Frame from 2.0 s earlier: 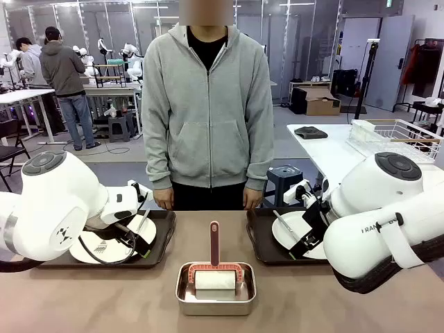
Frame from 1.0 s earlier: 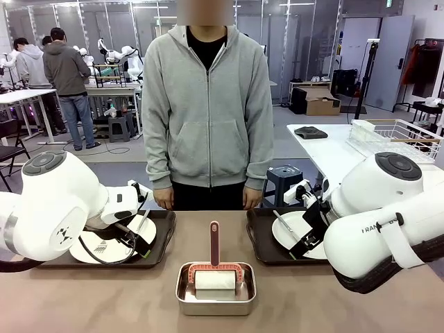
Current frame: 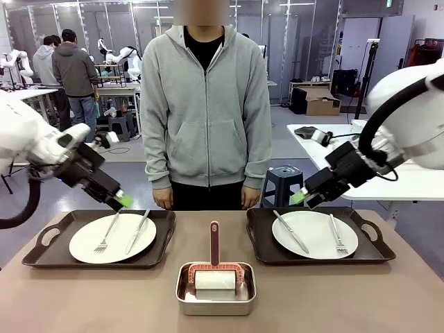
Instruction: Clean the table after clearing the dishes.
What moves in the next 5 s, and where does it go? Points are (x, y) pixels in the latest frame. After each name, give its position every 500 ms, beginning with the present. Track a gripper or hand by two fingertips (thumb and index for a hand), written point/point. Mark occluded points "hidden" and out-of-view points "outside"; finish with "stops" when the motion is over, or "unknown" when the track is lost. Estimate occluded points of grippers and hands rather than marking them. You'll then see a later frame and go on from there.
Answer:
dark brown tray: (318, 236) (318, 236) (318, 236) (318, 236) (318, 236) (318, 236) (317, 235) (316, 206) (315, 178) (318, 159) (328, 154)
white plate: (315, 235) (315, 235) (315, 235) (315, 235) (315, 235) (315, 235) (314, 234) (314, 205) (314, 175) (318, 156) (327, 152)
silver knife: (291, 232) (291, 232) (291, 232) (291, 232) (291, 232) (291, 232) (291, 232) (299, 205) (308, 178) (317, 160) (327, 155)
silver fork: (338, 235) (338, 235) (338, 235) (338, 235) (338, 235) (338, 235) (337, 234) (329, 203) (322, 172) (320, 152) (328, 148)
hand on the left: (172, 205)/(169, 211) (171, 205)/(168, 211) (170, 205)/(167, 211) (169, 205)/(166, 211) (196, 198)/(198, 204) (230, 203)/(230, 211) (249, 216)/(246, 227) (269, 198)/(265, 206) (290, 179)/(285, 186) (308, 165)/(303, 171) (323, 158)/(319, 165)
hand on the right: (242, 203)/(245, 210) (241, 203)/(244, 210) (241, 203)/(243, 210) (239, 203)/(241, 209) (266, 192)/(268, 199) (333, 191)/(341, 198) (348, 212)/(358, 216) (326, 185)/(333, 189) (304, 158)/(309, 163) (291, 142)/(294, 147) outside
robot's left gripper: (129, 206)/(120, 209) (69, 185)/(73, 202) outside outside stops
robot's right gripper: (309, 206)/(295, 200) (351, 194)/(351, 170) (437, 212)/(443, 184) outside outside outside outside outside outside (406, 173)/(401, 156) (315, 182)/(309, 181)

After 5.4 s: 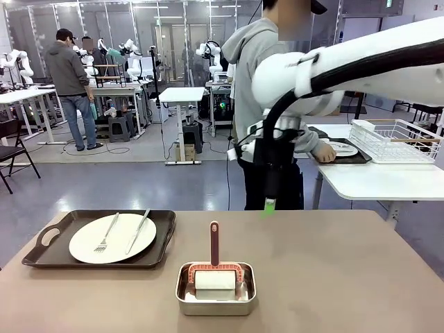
pink lint roller: (215, 267) (215, 267) (215, 267) (215, 267) (215, 267) (215, 267) (215, 267) (215, 267) (215, 267) (214, 265) (214, 255)
hand on the left: (335, 153)/(331, 161) (337, 142)/(332, 148) (335, 146)/(328, 153) outside outside outside outside outside outside outside (327, 144)/(322, 148)
robot's right gripper: (271, 205)/(268, 214) (267, 208)/(264, 218) (263, 209)/(261, 220) (235, 226)/(236, 239) (224, 234)/(225, 244) (216, 233)/(216, 244) (214, 238)/(213, 247) (215, 245)/(214, 250) (215, 248)/(215, 248) (214, 244)/(214, 245) (214, 232)/(214, 234)

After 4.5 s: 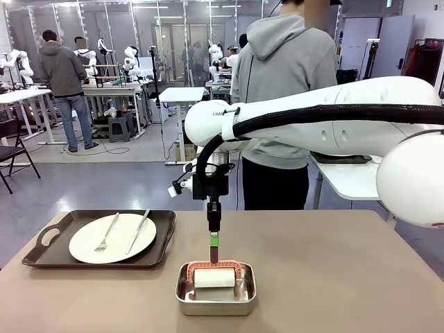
pink lint roller: (214, 265) (214, 255) (246, 232) (274, 214) (286, 213) (293, 215) (287, 220) (282, 228) (277, 236) (280, 239) (317, 239)
white plate: (334, 149) (334, 149) (334, 149) (334, 149) (334, 149) (334, 149) (334, 149) (334, 149) hidden hidden (329, 129)
hand on the left: outside (327, 144)/(322, 148) outside outside outside outside outside outside outside outside (334, 124)/(339, 130)
robot's right gripper: (214, 244)/(214, 245) (214, 232)/(214, 234) (241, 187)/(237, 189) (294, 195)/(287, 194) (306, 199)/(299, 198) (306, 199)/(299, 197) (309, 207)/(304, 203) (296, 220)/(292, 215) (292, 228)/(288, 224) (295, 230)/(292, 226) (332, 230)/(328, 226)

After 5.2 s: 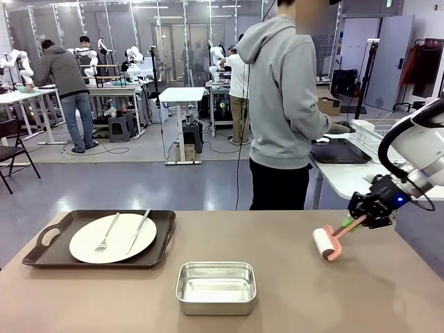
pink lint roller: (334, 239) (363, 238) (384, 237) (401, 222) (406, 220) (404, 222) (404, 221) (393, 219) (341, 210) (287, 214) (252, 227)
white plate: (329, 129) (341, 130) (338, 127) (334, 125) (356, 110) (395, 94) hidden hidden hidden (418, 128) (418, 128)
dark grey cloth: (341, 126) (333, 130) (327, 125) (337, 113) (337, 113) hidden hidden hidden hidden hidden (316, 134)
hand on the left: (334, 124)/(339, 130) (338, 122)/(342, 130) (336, 120)/(339, 127) (333, 117)/(336, 124) (355, 106)/(359, 113) (390, 95)/(393, 101) outside outside outside outside (276, 182)/(283, 186)
robot's right gripper: (349, 229)/(344, 225) (381, 225)/(375, 222) (400, 224)/(393, 221) (416, 201)/(408, 200) (415, 206)/(407, 205) (414, 204)/(406, 203) (414, 204)/(406, 203) (413, 203)/(405, 202) (357, 181)/(351, 181) (289, 192)/(285, 195) (247, 210)/(244, 216)

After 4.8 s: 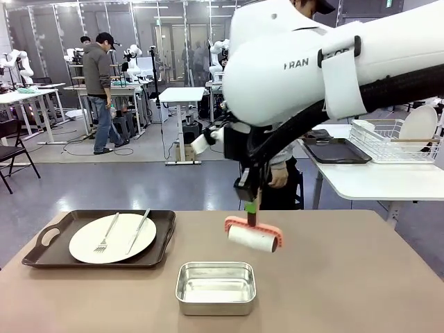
pink lint roller: (253, 226) (251, 228) (236, 234) (224, 241) (217, 251) (211, 261) (213, 267) stops
hand on the left: (271, 184)/(277, 188) (284, 180)/(291, 182) (271, 182)/(277, 184) (242, 184)/(246, 187) (190, 186)/(191, 191) (154, 187)/(152, 194) (172, 192)/(169, 199) (185, 204)/(182, 210) (185, 205)/(182, 212) (171, 207)/(167, 213) (167, 208)/(164, 214)
hand on the right: outside outside outside (280, 164)/(282, 170) (257, 178)/(259, 184) (235, 190)/(237, 197) (240, 199)/(242, 204) (259, 205)/(262, 211) (262, 207)/(265, 212) (250, 207)/(253, 212) (243, 207)/(248, 213)
robot's right gripper: (257, 203)/(254, 208) (252, 208)/(249, 213) (248, 208)/(245, 213) (220, 225)/(218, 230) (210, 235)/(208, 239) (210, 243)/(210, 248) (213, 248)/(213, 253) (214, 249)/(213, 253) (215, 245)/(214, 254) (215, 236)/(213, 253) (213, 219)/(210, 240)

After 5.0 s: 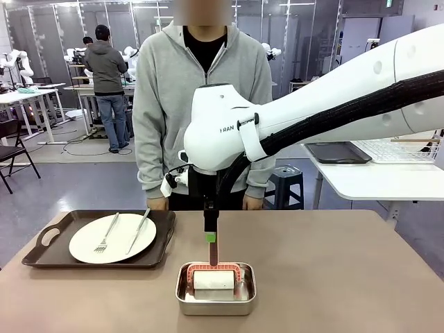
hand on the left: (167, 208)/(164, 214) (164, 208)/(161, 214) (165, 208)/(161, 214) (165, 208)/(162, 214) (162, 208)/(159, 213) (159, 207)/(155, 213) (158, 207)/(154, 213) (160, 207)/(156, 213) (160, 207)/(156, 213) (154, 207)/(151, 212) (149, 206)/(145, 212)
hand on the right: (243, 207)/(248, 213) (241, 207)/(246, 213) (241, 207)/(245, 213) (241, 207)/(245, 213) (238, 207)/(243, 213) (236, 207)/(240, 213) (234, 207)/(238, 213) (236, 207)/(240, 212) (235, 207)/(239, 212) (231, 207)/(236, 212) (227, 207)/(232, 212)
robot's right gripper: (213, 219)/(210, 240) (216, 219)/(212, 240) (215, 220)/(211, 240) (215, 220)/(211, 240) (215, 220)/(211, 240) (214, 215)/(210, 234) (233, 185)/(222, 183) (315, 189)/(317, 166) (402, 200)/(412, 173) outside outside

